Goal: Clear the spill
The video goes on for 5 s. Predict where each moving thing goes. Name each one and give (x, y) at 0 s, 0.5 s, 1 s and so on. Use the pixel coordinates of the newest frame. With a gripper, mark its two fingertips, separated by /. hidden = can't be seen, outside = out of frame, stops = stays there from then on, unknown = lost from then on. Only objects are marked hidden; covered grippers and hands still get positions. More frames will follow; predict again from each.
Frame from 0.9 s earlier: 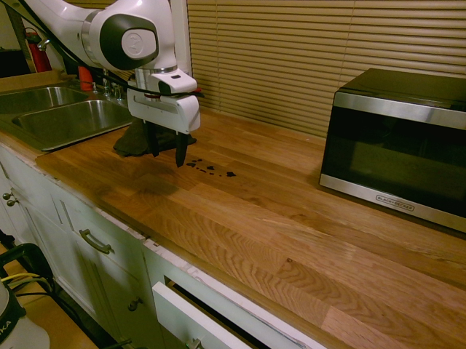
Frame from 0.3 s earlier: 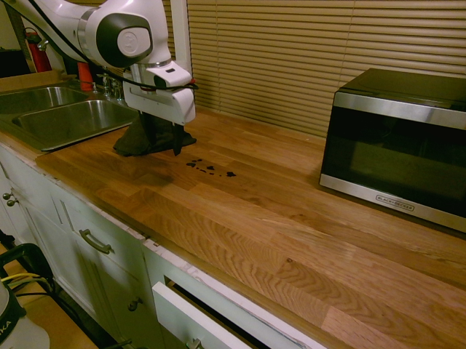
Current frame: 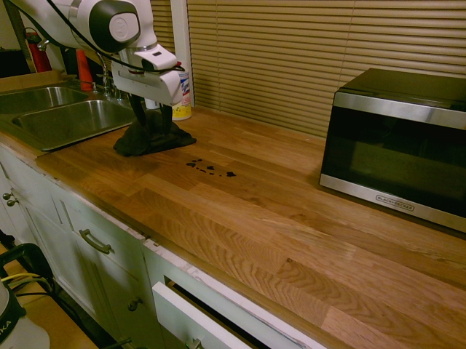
dark cloth: (153, 135) (153, 135) (153, 135) (153, 135) (153, 135) (154, 137) (163, 142) (180, 149) (203, 159) (226, 169) (231, 171)
gripper: (166, 130)/(145, 122) (148, 116)/(129, 109) (155, 124)/(139, 118) (153, 130)/(139, 125) (155, 131)/(145, 128) (155, 133)/(150, 131) (168, 139)/(166, 139) (185, 146)/(183, 145) (209, 157)/(207, 156) (238, 169)/(236, 167) (239, 169)/(236, 168)

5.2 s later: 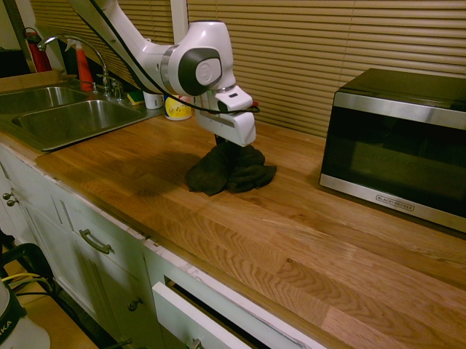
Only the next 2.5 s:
dark cloth: (229, 170) (204, 159) (181, 148) (172, 144) (162, 140) (155, 136)
gripper: (230, 165)/(227, 163) (199, 151)/(197, 150) (173, 143)/(170, 142) (154, 135)/(152, 135) (150, 133)/(148, 133) (147, 131)/(140, 129)

